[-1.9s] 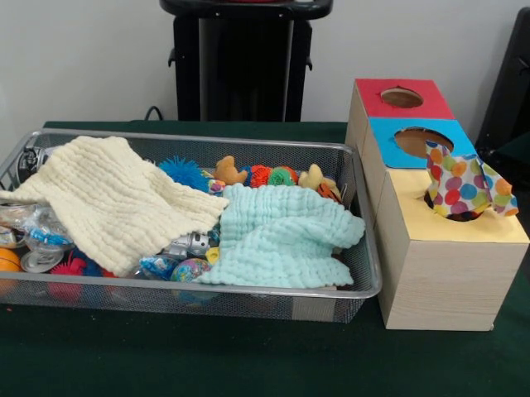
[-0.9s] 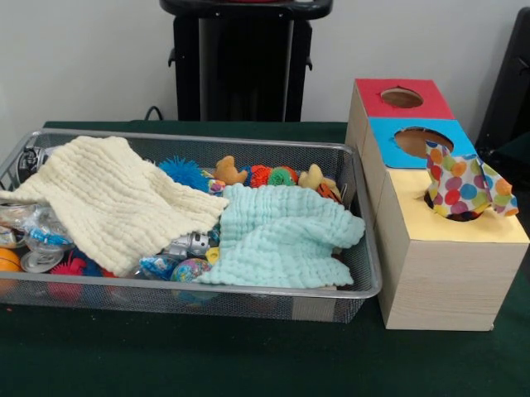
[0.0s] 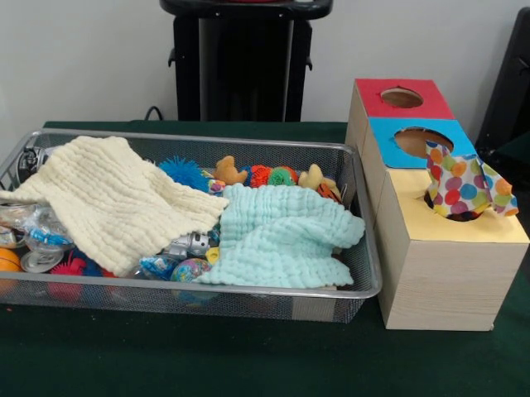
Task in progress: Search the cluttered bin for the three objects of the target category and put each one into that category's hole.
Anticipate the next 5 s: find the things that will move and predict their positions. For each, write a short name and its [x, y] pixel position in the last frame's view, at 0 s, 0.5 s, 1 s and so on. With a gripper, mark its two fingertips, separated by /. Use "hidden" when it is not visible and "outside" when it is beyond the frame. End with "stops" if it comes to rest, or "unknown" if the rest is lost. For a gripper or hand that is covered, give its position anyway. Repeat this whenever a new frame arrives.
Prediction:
gripper: outside outside outside outside [487, 61]/[487, 61] [513, 59]/[513, 59] outside outside [504, 114]/[504, 114] [471, 148]/[471, 148] [456, 164]/[456, 164]

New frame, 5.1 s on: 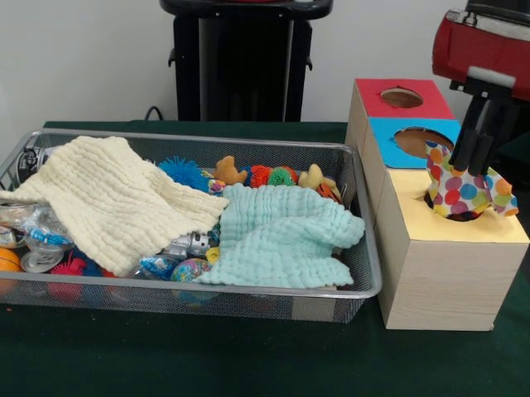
polka-dot crumpled paper: [467, 184] [467, 184] [467, 184] [466, 186] [465, 187] [474, 185] [487, 180] stops
gripper: [459, 168]/[459, 168] [450, 186]/[450, 186] [445, 205]/[445, 205] [416, 201]/[416, 201] [403, 200]/[403, 200] [423, 192]/[423, 192] [483, 164]/[483, 164] outside outside [504, 185]/[504, 185] [484, 192]/[484, 192]

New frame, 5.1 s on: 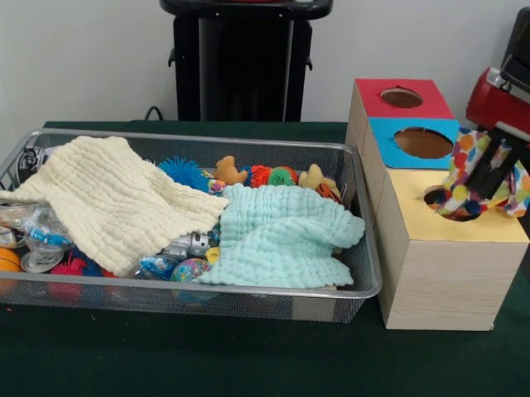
polka-dot crumpled paper: [484, 177] [466, 176] [450, 179] [459, 186] [465, 189] [465, 189] [476, 186] [483, 187] [484, 198] [485, 215] [484, 215]
wooden sorting box with three holes: [435, 205] [435, 205] [435, 205] [435, 206] [436, 206] [436, 206] [441, 204] [445, 205] stops
gripper: [475, 191]/[475, 191] [448, 186]/[448, 186] [424, 192]/[424, 192] [432, 213]/[432, 213] [433, 215]/[433, 215] [434, 214]/[434, 214] [451, 207]/[451, 207] [468, 202]/[468, 202] [447, 230]/[447, 230] [453, 258]/[453, 258] [454, 259]/[454, 259]

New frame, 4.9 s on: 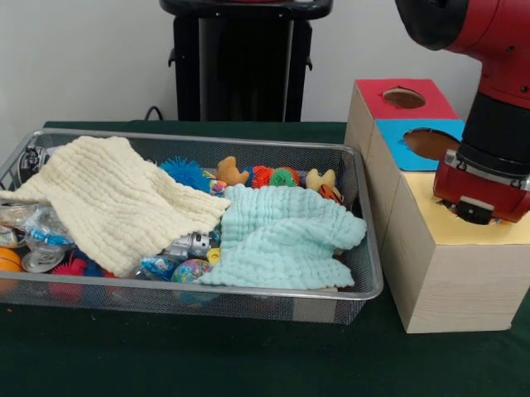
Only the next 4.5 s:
polka-dot crumpled paper: [485, 215] [470, 212] [464, 210] [458, 208] stops
wooden sorting box with three holes: [446, 206] [442, 206] [439, 206] stops
gripper: [454, 259]/[454, 259] [439, 251]/[439, 251] [436, 236]/[436, 236] [431, 235]/[431, 235] [430, 237]/[430, 237] [444, 210]/[444, 210] [455, 172]/[455, 172] [497, 109]/[497, 109] [467, 68]/[467, 68] [381, 95]/[381, 95]

